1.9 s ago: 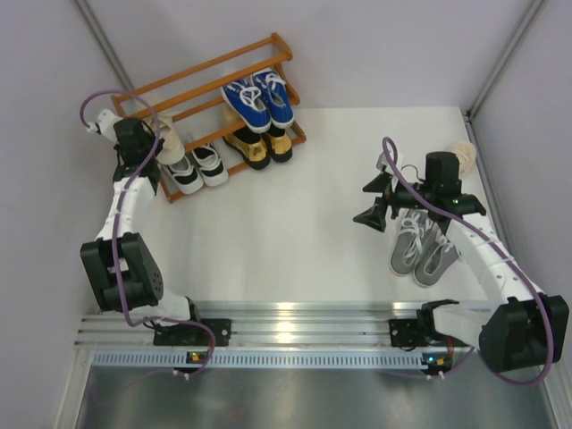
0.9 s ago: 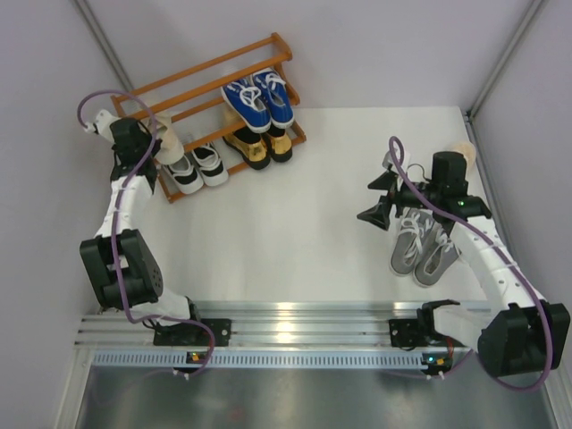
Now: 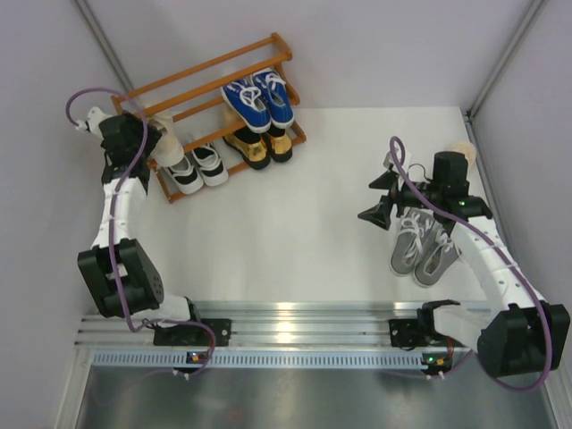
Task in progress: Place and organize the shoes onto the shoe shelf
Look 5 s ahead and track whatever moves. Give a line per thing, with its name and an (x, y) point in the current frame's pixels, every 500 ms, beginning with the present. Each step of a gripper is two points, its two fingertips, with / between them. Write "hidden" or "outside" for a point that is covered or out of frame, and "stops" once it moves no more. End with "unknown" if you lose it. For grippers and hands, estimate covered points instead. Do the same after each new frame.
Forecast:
beige sneaker: (448, 173) (448, 173) (448, 173) (448, 173) (448, 173) (443, 170) (398, 153) (354, 198) (325, 230) (324, 228) (318, 236)
left gripper: (162, 133)/(148, 136) (160, 149)/(134, 131) (210, 187)/(175, 179) (225, 201)/(186, 189) (234, 210)/(193, 196) (238, 212)/(196, 196) (262, 208)/(219, 185) (288, 214)/(262, 208) (305, 218)/(291, 224) (302, 218)/(289, 224) (295, 226)/(283, 232)
right gripper: (357, 216)/(369, 186) (373, 206)/(389, 177) (438, 182)/(434, 167) (443, 178)/(447, 173) (445, 178)/(453, 179) (453, 179)/(457, 180) (418, 163)/(423, 168) (376, 196)/(380, 197) (347, 218)/(351, 218) (345, 219)/(350, 220) (345, 229)/(357, 246)

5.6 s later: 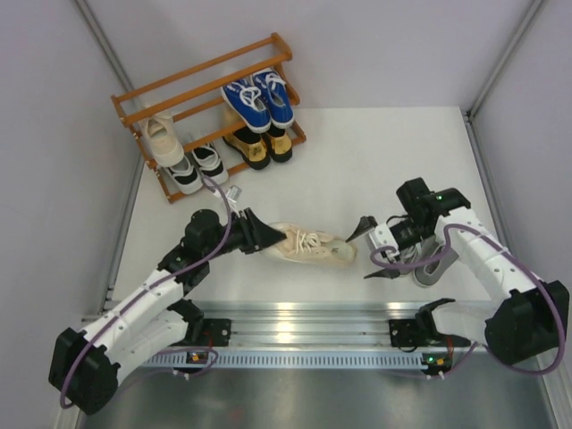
beige sneaker: (310, 245) (309, 250) (308, 255) (310, 248) (313, 235) (286, 198) (245, 171) (205, 144) (220, 163) (258, 186) (290, 205)
left gripper: (287, 236)/(277, 241) (287, 240)/(277, 246) (288, 244)/(277, 249) (278, 235)/(256, 232) (263, 217)/(224, 205) (216, 210)/(179, 207) (181, 217)/(147, 222) (147, 224)/(117, 237) (205, 222)/(162, 225) (249, 226)/(209, 215) (285, 229)/(248, 207)
right gripper: (346, 241)/(364, 277) (344, 253)/(359, 278) (343, 262)/(352, 274) (346, 260)/(352, 266) (350, 249)/(354, 255) (313, 214)/(318, 219) (269, 191)/(274, 196) (226, 168)/(231, 174) (242, 182)/(246, 188) (272, 208)/(276, 212) (296, 228)/(301, 233)

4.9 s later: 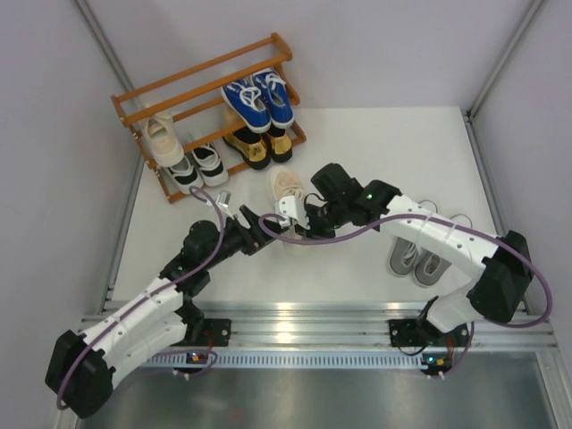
beige sneaker: (289, 205) (295, 207) (301, 209) (301, 236) (306, 240) (313, 236) (317, 226) (319, 215) (321, 205) (315, 197) (314, 197)
left gripper: (284, 229)/(247, 206) (287, 229)/(252, 207) (290, 229)/(273, 223) (290, 247)/(284, 249) (292, 250)/(288, 254) (294, 249)/(290, 253) (295, 244)/(293, 248) (293, 241)/(291, 245) (293, 239)/(290, 243) (302, 243)/(287, 236) (297, 234)/(290, 232)
right gripper: (296, 228)/(300, 232) (297, 229)/(302, 233) (299, 231)/(301, 242) (314, 220)/(312, 247) (334, 212)/(329, 220) (325, 208)/(333, 210) (326, 204)/(335, 203) (328, 191)/(337, 194) (330, 181)/(339, 187) (327, 175)/(336, 182) (326, 176)/(335, 183)

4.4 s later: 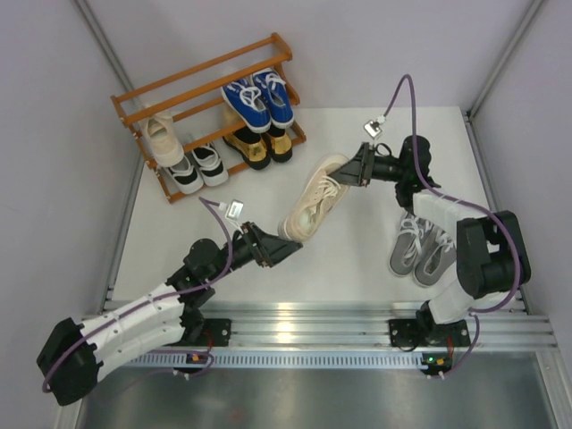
beige sneaker: (316, 198) (315, 197) (307, 199) (284, 189) (244, 168) (223, 154) (213, 142) (207, 132) (203, 128) (198, 126) (193, 123)
left gripper: (303, 245)/(286, 237) (299, 234)/(291, 232) (289, 231)/(283, 229) (270, 221)/(264, 220) (242, 203)/(238, 203) (227, 185)/(223, 186) (220, 167)/(215, 167) (216, 151)/(212, 151) (212, 143)/(208, 144) (207, 138)/(202, 139) (200, 132)/(191, 139)
right gripper: (327, 175)/(336, 182) (326, 175)/(335, 182) (323, 179)/(332, 185) (340, 180)/(348, 183) (364, 183)/(374, 176) (366, 186)/(379, 173) (371, 187)/(384, 175) (377, 187)/(390, 175) (380, 187)/(393, 175) (382, 187)/(395, 175) (385, 187)/(397, 175)

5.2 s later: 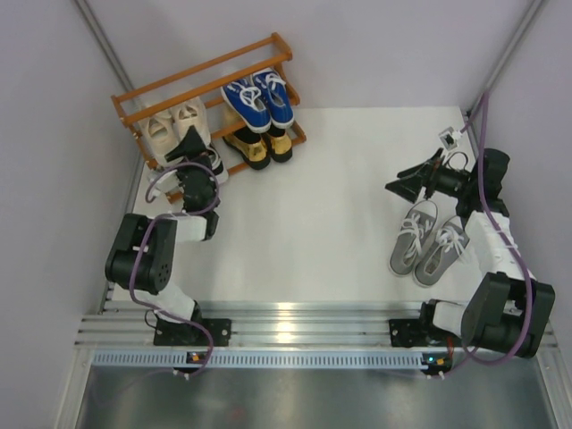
left gripper: (194, 125)/(166, 156) (195, 122)/(159, 153) (212, 133)/(166, 148) (202, 122)/(173, 102) (212, 141)/(197, 110) (208, 142)/(195, 127) (204, 143)/(192, 137) (207, 144)/(193, 138) (214, 148)/(197, 138) (222, 152)/(200, 139) (211, 171)/(185, 164)
right gripper: (385, 187)/(397, 174) (385, 186)/(397, 174) (386, 186)/(398, 173) (387, 186)/(399, 173) (387, 185)/(399, 173) (387, 186)/(399, 173) (386, 186)/(399, 174) (387, 187)/(402, 174) (391, 188)/(408, 174) (394, 188)/(415, 174) (407, 184)/(426, 163)

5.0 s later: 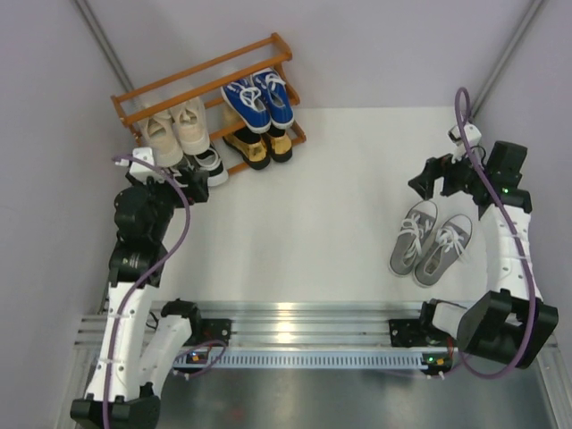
grey sneaker: (413, 238) (413, 238) (412, 237) (401, 226) (372, 190) (361, 184) (356, 184) stops
left gripper: (208, 173)/(182, 167) (228, 212)/(200, 203) (234, 214)/(203, 206) (263, 223)/(223, 208) (332, 240)/(299, 213) (356, 234)/(328, 214) (365, 229)/(339, 215) (360, 223)/(332, 214) (355, 216)/(326, 211) (355, 220)/(327, 214) (349, 219)/(338, 217)
right gripper: (408, 183)/(427, 162) (427, 224)/(422, 190) (411, 241)/(406, 212) (404, 229)/(406, 224) (376, 195)/(379, 191) (365, 190)/(369, 187) (361, 190)/(365, 188) stops

